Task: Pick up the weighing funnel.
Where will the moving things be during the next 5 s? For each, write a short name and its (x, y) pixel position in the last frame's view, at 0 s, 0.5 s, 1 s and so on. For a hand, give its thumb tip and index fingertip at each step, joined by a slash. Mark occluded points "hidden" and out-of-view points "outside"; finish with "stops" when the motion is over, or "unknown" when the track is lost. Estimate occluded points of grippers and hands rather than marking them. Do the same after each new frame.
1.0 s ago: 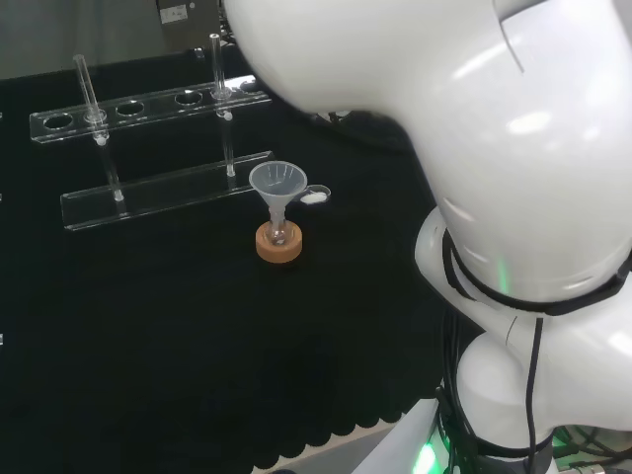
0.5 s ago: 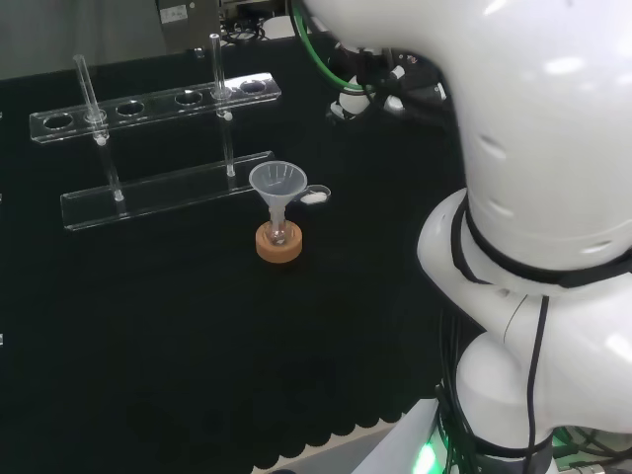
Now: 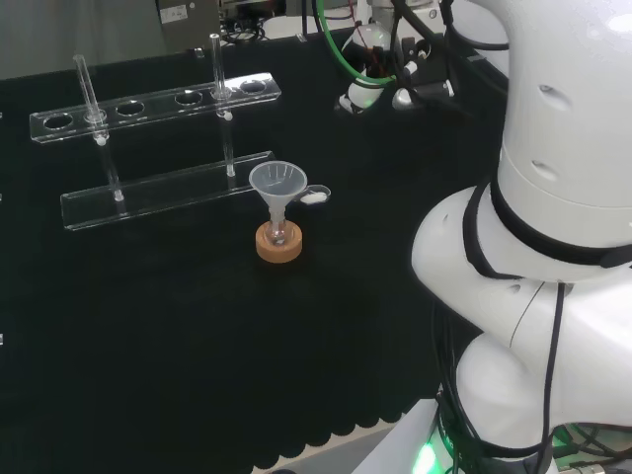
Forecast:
white and black robot hand: (348, 109)/(338, 105) (334, 72)/(325, 69) (336, 103)/(327, 100) (347, 153)/(338, 149) (344, 161)/(337, 158) (335, 178)/(327, 175) (329, 190)/(321, 185) (324, 199)/(317, 192) (325, 202)/(317, 195) stops

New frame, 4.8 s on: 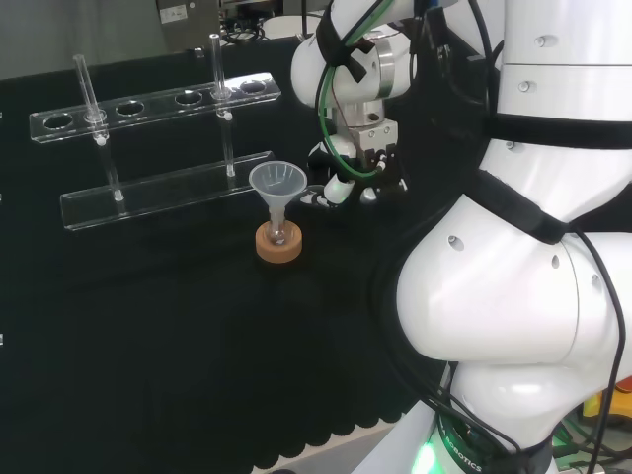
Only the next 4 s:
glass weighing funnel with white powder: (309, 196) (309, 196) (309, 196) (309, 196) (309, 196) (308, 197) (308, 198) (311, 180) (324, 159)
white and black robot hand: (323, 204)/(315, 198) (322, 206)/(314, 199) (323, 207)/(315, 199) (315, 211)/(309, 201) (317, 210)/(311, 201) (317, 209)/(312, 200) (320, 209)/(314, 199) (326, 191)/(320, 179) (341, 171)/(335, 158)

